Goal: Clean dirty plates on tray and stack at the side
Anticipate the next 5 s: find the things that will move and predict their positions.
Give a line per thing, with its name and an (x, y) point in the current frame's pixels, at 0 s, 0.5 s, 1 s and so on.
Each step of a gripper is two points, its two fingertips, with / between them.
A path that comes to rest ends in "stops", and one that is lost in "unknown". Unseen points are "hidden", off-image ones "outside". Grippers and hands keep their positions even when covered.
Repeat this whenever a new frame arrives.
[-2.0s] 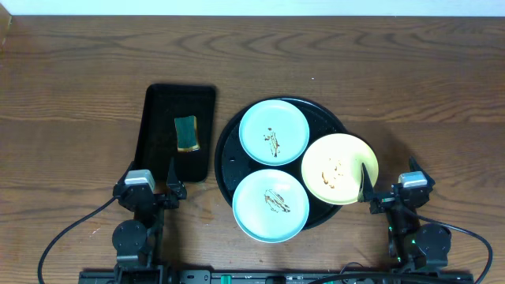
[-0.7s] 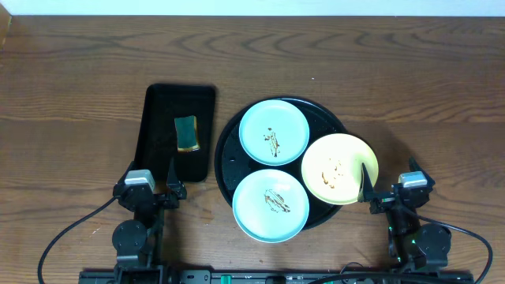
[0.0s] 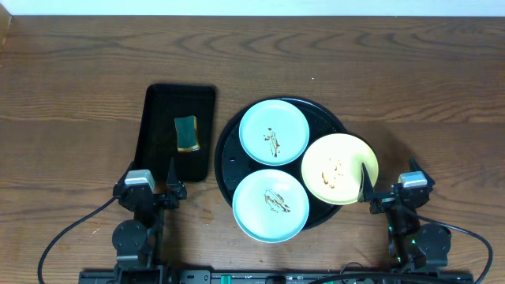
robot's left gripper: (135, 164)/(172, 160) (135, 164)/(172, 160) (137, 169)/(173, 165) (135, 157)/(172, 153) (144, 146)/(180, 142) (150, 110)/(181, 106) (172, 126)/(195, 123) (180, 130)/(200, 129) (181, 136)/(195, 135) (184, 136)/(193, 136) (186, 137)/(187, 137)
robot's right gripper: (363, 164)/(407, 159) (363, 164)/(407, 159) (365, 166)/(408, 164) (371, 150)/(414, 151) (367, 138)/(410, 138) stops

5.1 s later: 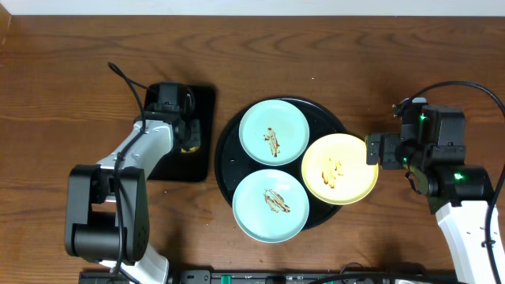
green and yellow sponge: (189, 136) (184, 134) (181, 123) (178, 113) (170, 86) (161, 80) (169, 101) (180, 120) (183, 125) stops
robot's left gripper: (185, 137)/(186, 137) (179, 135)/(180, 135) (181, 140)/(182, 140) (174, 118)/(176, 118) (165, 93)/(167, 93) (153, 83)/(155, 82) (166, 115)/(168, 115) (178, 125)/(179, 125) (180, 126)/(181, 126) stops
robot's right gripper: (367, 139)/(410, 138) (377, 140)/(421, 143) (378, 139)/(423, 143) (378, 139)/(423, 143) (378, 140)/(423, 144) (378, 141)/(423, 145) (376, 147)/(417, 154) (368, 160)/(392, 165) (370, 166)/(378, 167) (373, 166)/(373, 166) (371, 165)/(371, 165)

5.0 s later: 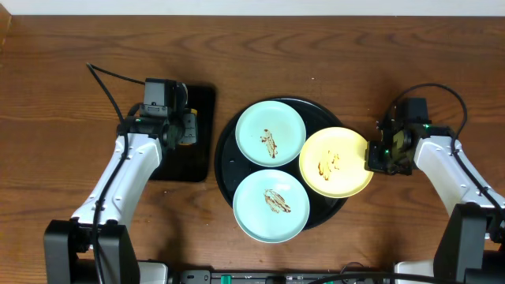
green and yellow sponge: (185, 127) (188, 125) (247, 135) (306, 145) (335, 152) (320, 154) (307, 141) (277, 121) (268, 129) (269, 138) (270, 142)
robot's left gripper: (183, 127)/(184, 127) (185, 125)/(187, 125) (241, 94)/(243, 94) (317, 134)/(319, 135) (346, 160)/(347, 161) (318, 161)/(319, 161) (312, 134)/(313, 135) (271, 119)/(272, 119) (265, 128)/(267, 128) (268, 138)/(269, 138) (268, 141)/(269, 141)
robot's right gripper: (371, 165)/(371, 165) (371, 165)/(371, 165) (371, 165)/(371, 165) (371, 165)/(371, 165) (371, 165)/(371, 165) (370, 165)/(370, 165) (370, 165)/(370, 165) (370, 165)/(370, 165) (370, 165)/(370, 165) (359, 162)/(376, 166) (353, 104)/(370, 105)

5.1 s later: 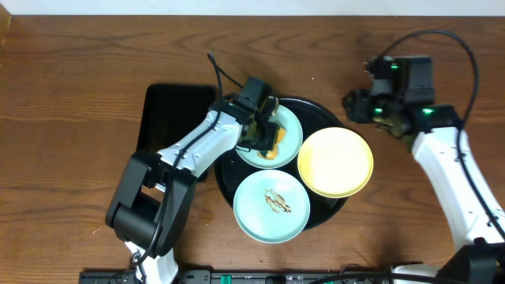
green and yellow sponge: (271, 143) (274, 147) (277, 149) (265, 141) (247, 131) (223, 123) (194, 118) (180, 118) stops
light blue plate: (268, 136) (268, 136) (268, 136) (267, 136) (267, 136) (268, 135) (276, 122) (286, 103) (288, 99) (306, 92) (353, 95)
robot's left gripper: (270, 143)/(271, 143) (277, 151)/(278, 151) (275, 149)/(277, 149) (260, 136)/(261, 136) (241, 128)/(242, 128) (223, 121)/(225, 121) (184, 114)/(186, 114) (173, 114)/(174, 114) stops
robot's right gripper: (338, 99)/(354, 98) (295, 106)/(309, 104) (293, 124)/(296, 124) (297, 124)/(297, 124) (297, 124)/(297, 124) (297, 122)/(297, 122) (304, 105)/(304, 105) (314, 81)/(314, 81) (311, 78)/(311, 78) (325, 74)/(325, 74) (406, 83)/(406, 83)

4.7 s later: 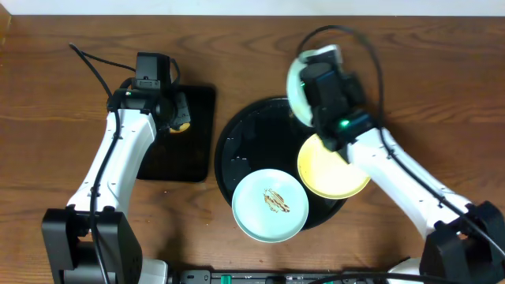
light blue plate: (316, 88) (378, 100) (412, 112) (406, 122) stops
yellow plate: (335, 163) (335, 163) (335, 163) (335, 163) (335, 163) (334, 158) (333, 145) (320, 121) (291, 112) (299, 95) (324, 95)
robot's right gripper: (349, 77)/(349, 77) (439, 102)/(439, 102) (449, 129)/(449, 129) (429, 125)/(440, 132) (372, 142)/(386, 147) (367, 163)/(370, 164) (372, 145)/(372, 145) (357, 117)/(357, 117) (321, 98)/(321, 98) (323, 82)/(323, 82) (355, 91)/(355, 91)

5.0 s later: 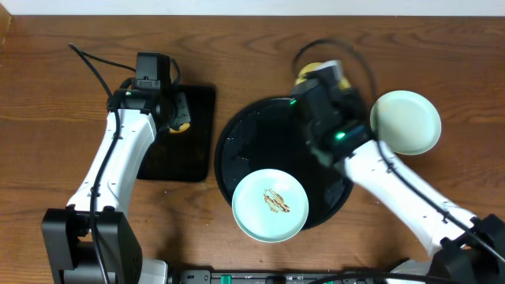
green and yellow sponge: (180, 118) (180, 118) (180, 118) (180, 118) (180, 118) (180, 118) (180, 121) (208, 120) (260, 141) (279, 148) (287, 154)
yellow plate: (324, 95) (384, 96) (394, 109) (402, 119) stops
light blue plate: (271, 206) (271, 206) (271, 206) (271, 206) (271, 206) (273, 206) (268, 177) (273, 159) (275, 159) stops
robot's left gripper: (172, 115)/(174, 114) (172, 115)/(174, 114) (172, 115)/(174, 114) (172, 115)/(174, 115) (172, 115)/(174, 115) (172, 115)/(174, 115) (175, 117)/(176, 117) (209, 120)/(210, 120) (260, 141)/(261, 141) (277, 148)/(278, 148) (282, 151)/(284, 151)
robot's right gripper: (355, 91)/(355, 91) (427, 103)/(427, 103) (444, 120)/(444, 121) (396, 121)/(409, 126) (316, 172)/(330, 170) (305, 204)/(310, 203) (301, 166)/(301, 166) (308, 149)/(309, 149) (310, 154)/(311, 154) (312, 161)/(314, 162) (312, 162)/(312, 162)

